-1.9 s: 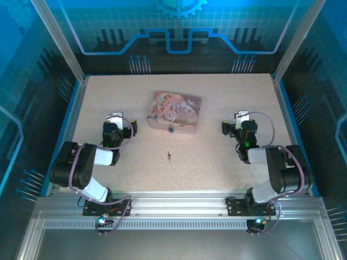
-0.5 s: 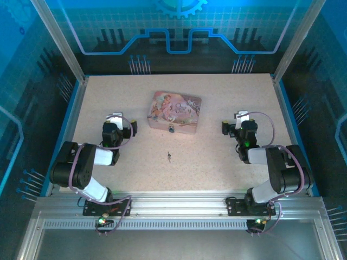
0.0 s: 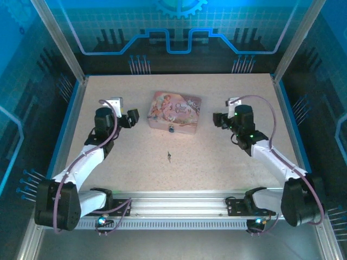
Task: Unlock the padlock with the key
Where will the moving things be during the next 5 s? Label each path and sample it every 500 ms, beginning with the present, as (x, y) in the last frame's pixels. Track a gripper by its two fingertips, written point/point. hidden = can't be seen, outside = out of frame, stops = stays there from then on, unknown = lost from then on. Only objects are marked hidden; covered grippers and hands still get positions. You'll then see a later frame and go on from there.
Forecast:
robot's left gripper: (122, 110)/(135, 110) (134, 141)/(145, 139) (130, 142)/(141, 140) (130, 143)/(142, 140) (130, 143)/(142, 141) (130, 144)/(142, 141) (133, 144)/(143, 140) (141, 143)/(147, 139) (154, 143)/(156, 141) (159, 138)/(161, 136) (162, 138)/(164, 136)
robot's right gripper: (217, 113)/(232, 111) (173, 153)/(184, 149) (167, 157)/(171, 155) (168, 157)/(173, 156) (167, 158)/(172, 156) (170, 157)/(170, 157) (173, 156)/(173, 156) (172, 150)/(172, 150) (168, 144)/(168, 144) stops

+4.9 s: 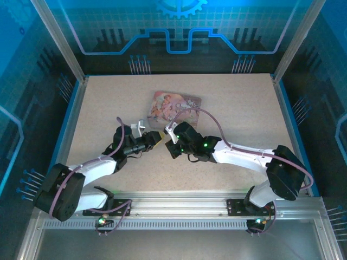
small metal keys on a ring: hidden hidden hidden (167, 137) (169, 140) (171, 139) hidden hidden (172, 136) stops
robot's left gripper: (162, 138)/(164, 136) (164, 138)/(165, 137) (164, 138)/(164, 138) (166, 132)/(166, 132) (171, 134)/(171, 134) (173, 134)/(173, 134) (175, 136)/(175, 136) (175, 133)/(175, 134) (171, 127)/(171, 130) (173, 129)/(173, 131) (173, 129)/(172, 131)
robot's right gripper: (168, 143)/(168, 143) (167, 144)/(167, 144) (167, 145)/(167, 145) (165, 147)/(172, 140) (178, 143)/(180, 139) (174, 146)/(176, 142) (172, 142)/(174, 139) (170, 141)/(170, 141) (174, 137)/(174, 137) (174, 136)/(174, 136) (176, 134)/(176, 134)

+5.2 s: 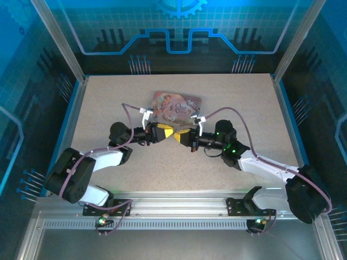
robot's right gripper: (176, 135)/(176, 135) (175, 136)/(175, 136) (174, 136)/(174, 136) (181, 135)/(182, 132) (177, 141)/(178, 138) (175, 143)/(175, 141) (174, 140)/(174, 140) (174, 137)/(174, 137) (176, 136)/(176, 136) (176, 135)/(176, 135) (175, 137)/(178, 133)

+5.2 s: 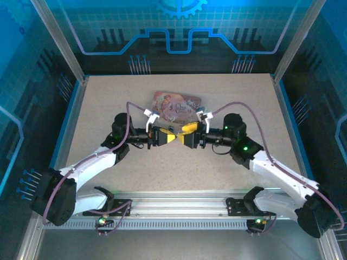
small metal keys on a ring: (176, 136) (176, 139) (175, 141) (174, 140) (174, 139) (174, 138) (175, 137) (176, 136) (176, 136) (155, 139) (142, 142)
robot's left gripper: (174, 137)/(174, 137) (173, 139)/(173, 139) (173, 140)/(173, 140) (173, 138)/(174, 139) (173, 134)/(174, 138) (174, 134)/(174, 137) (174, 134)/(174, 136) (174, 135)/(175, 136) (174, 136)/(174, 136) (158, 137)/(158, 137) (140, 145)/(140, 145)
robot's right gripper: (179, 136)/(183, 129) (180, 134)/(183, 130) (176, 137)/(178, 133) (175, 135)/(175, 135) (174, 134)/(174, 134) (175, 132)/(175, 132) (177, 130)/(177, 130) (177, 130)/(177, 130) (176, 130)/(177, 129) (177, 130)/(185, 128) (165, 137)/(175, 136)

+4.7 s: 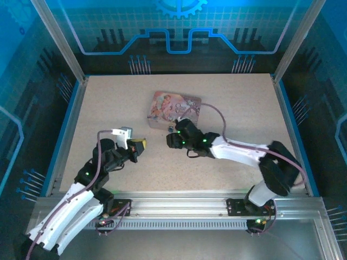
small metal keys on a ring: (145, 140) (141, 144) (143, 146) (145, 148) (147, 147) (155, 147) (163, 143) (165, 136) stops
robot's left gripper: (145, 141)/(145, 141) (140, 146)/(140, 146) (143, 149)/(143, 149) (143, 151)/(143, 151) (145, 151)/(145, 151) (153, 151)/(153, 151) (163, 146)/(163, 146) (164, 137)/(164, 137) stops
robot's right gripper: (170, 138)/(180, 137) (162, 134)/(172, 133) (166, 132)/(175, 132) (169, 130)/(174, 130) (169, 130)/(171, 130) (167, 127)/(169, 127) (169, 129)/(171, 129) stops

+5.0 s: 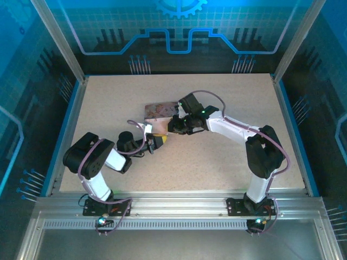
small metal keys on a ring: (167, 135) (168, 134) (168, 135) (168, 134) (171, 136) (167, 135) (167, 136) (170, 138) (172, 140) stops
robot's left gripper: (166, 137)/(166, 137) (167, 137)/(167, 137) (167, 136)/(167, 136) (167, 135)/(167, 135) (171, 138)/(171, 138) (166, 136)/(166, 136) (165, 139)/(165, 139) (170, 144)/(170, 144) (171, 143)/(172, 143) stops

